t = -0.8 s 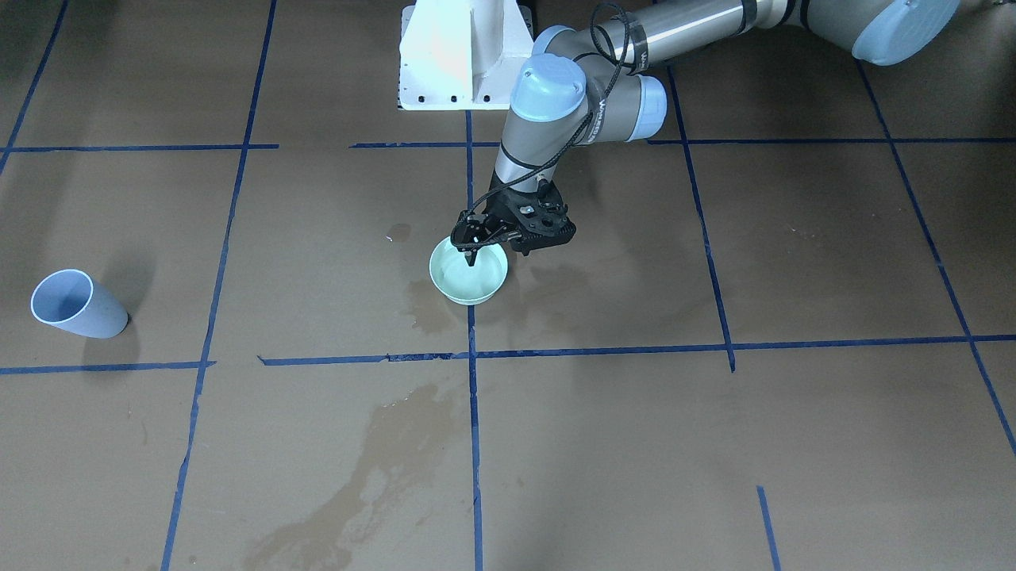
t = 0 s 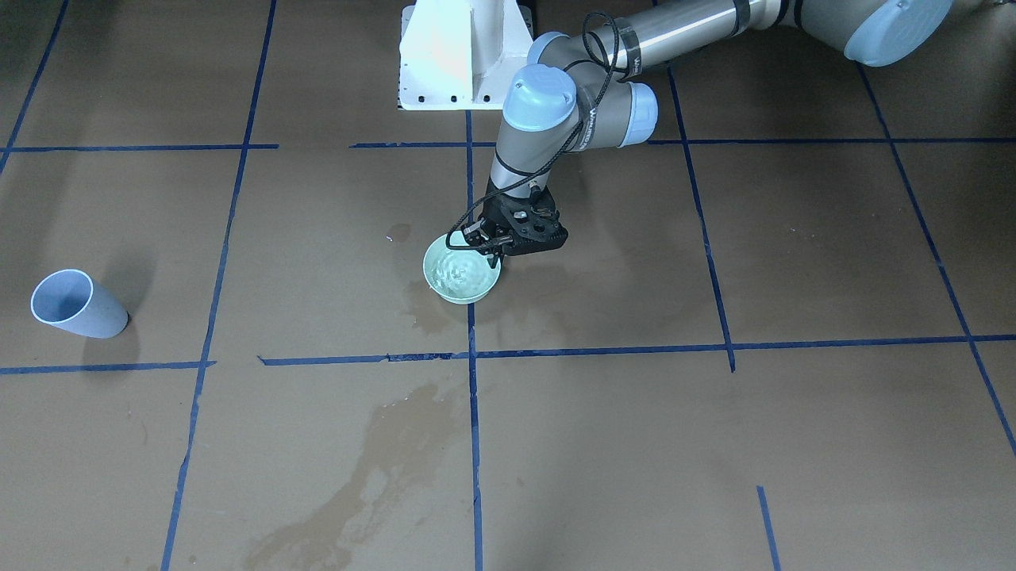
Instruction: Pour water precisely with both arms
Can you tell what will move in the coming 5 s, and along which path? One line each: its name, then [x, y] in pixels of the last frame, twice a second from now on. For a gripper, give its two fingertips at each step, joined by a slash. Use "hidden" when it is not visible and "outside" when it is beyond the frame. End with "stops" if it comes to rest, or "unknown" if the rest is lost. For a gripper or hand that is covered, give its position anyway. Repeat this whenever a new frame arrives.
pale green bowl: [462, 268] [464, 267] [492, 268] [575, 272] [674, 263] [782, 248] [813, 253] [843, 259] [845, 261] [832, 261] [818, 260]
robot's left gripper: [492, 266]/[490, 267] [491, 266]/[490, 266] [507, 268]/[506, 268] [595, 275]/[593, 275] [709, 273]/[708, 273] [809, 257]/[808, 257] [883, 246]/[881, 246] [885, 266]/[883, 266] [862, 267]/[861, 267] [845, 266]/[844, 265] [849, 266]/[835, 264]

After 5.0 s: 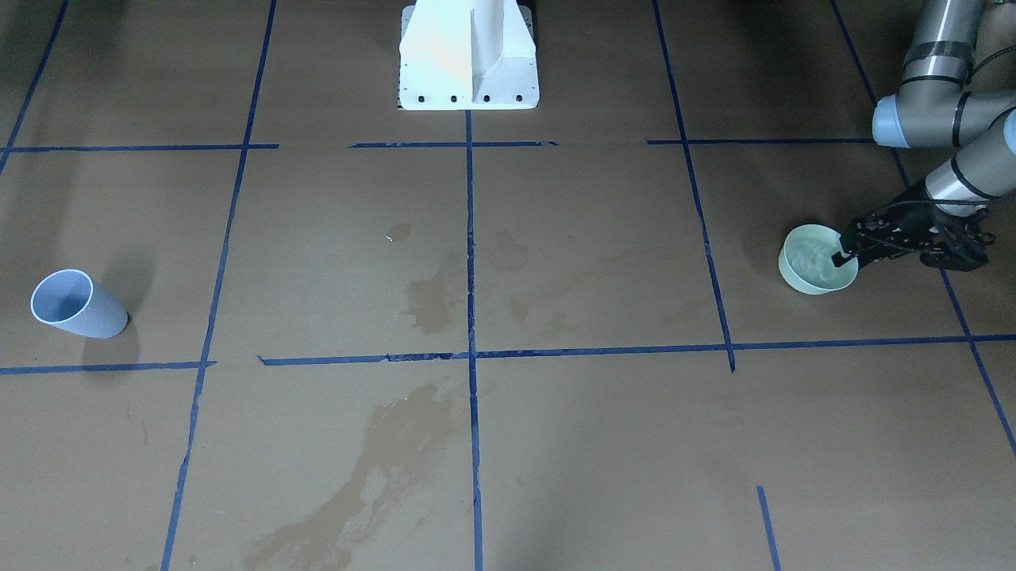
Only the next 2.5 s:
robot's left gripper: [850, 266]/[834, 264] [874, 265]/[831, 257] [965, 263]/[911, 251] outside/[1005, 203] outside outside

